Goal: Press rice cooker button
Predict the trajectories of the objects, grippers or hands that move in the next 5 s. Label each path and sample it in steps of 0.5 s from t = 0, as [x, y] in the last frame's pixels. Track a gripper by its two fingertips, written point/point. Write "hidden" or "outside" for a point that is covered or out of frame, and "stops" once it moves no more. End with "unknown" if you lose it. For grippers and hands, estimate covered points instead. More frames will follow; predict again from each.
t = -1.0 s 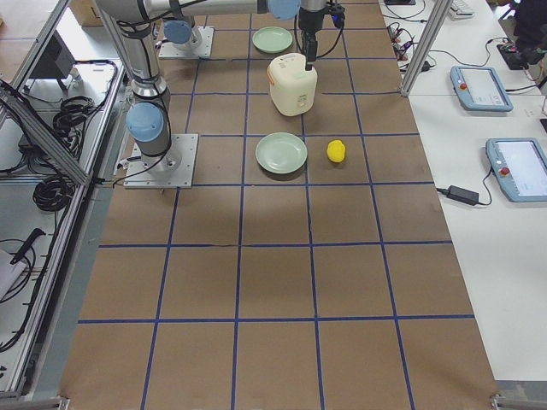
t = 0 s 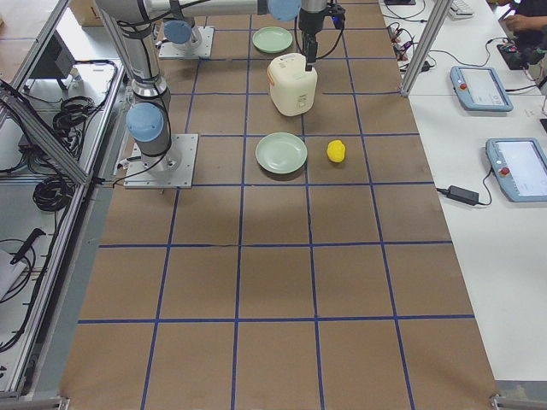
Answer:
black robot gripper: [308, 71]/[309, 71] [307, 70]/[309, 70] [307, 70]/[309, 70] [307, 69]/[309, 69] [307, 69]/[309, 69] [307, 69]/[309, 69] [306, 67]/[308, 67] [303, 59]/[306, 59] [300, 52]/[303, 52] [300, 59]/[302, 59] [300, 68]/[303, 68]

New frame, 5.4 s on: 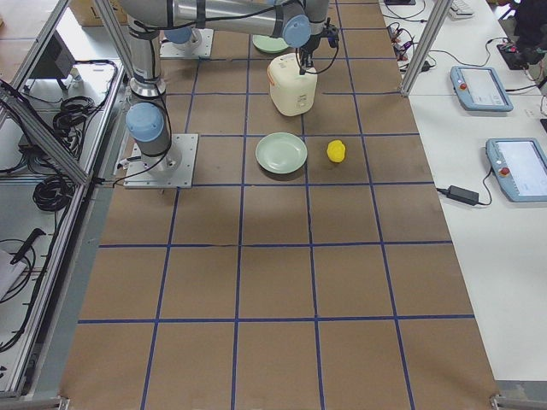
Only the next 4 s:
cream rice cooker with hinged lid: [292, 84] [292, 84] [292, 84] [292, 84] [292, 84] [292, 81] [291, 76] [291, 72] [291, 71]
black robot gripper: [301, 74]/[303, 74] [299, 75]/[302, 75] [297, 76]/[300, 76] [297, 77]/[299, 77] [297, 77]/[299, 77] [302, 74]/[305, 74] [309, 71]/[312, 71] [316, 67]/[319, 67] [317, 66]/[320, 66]

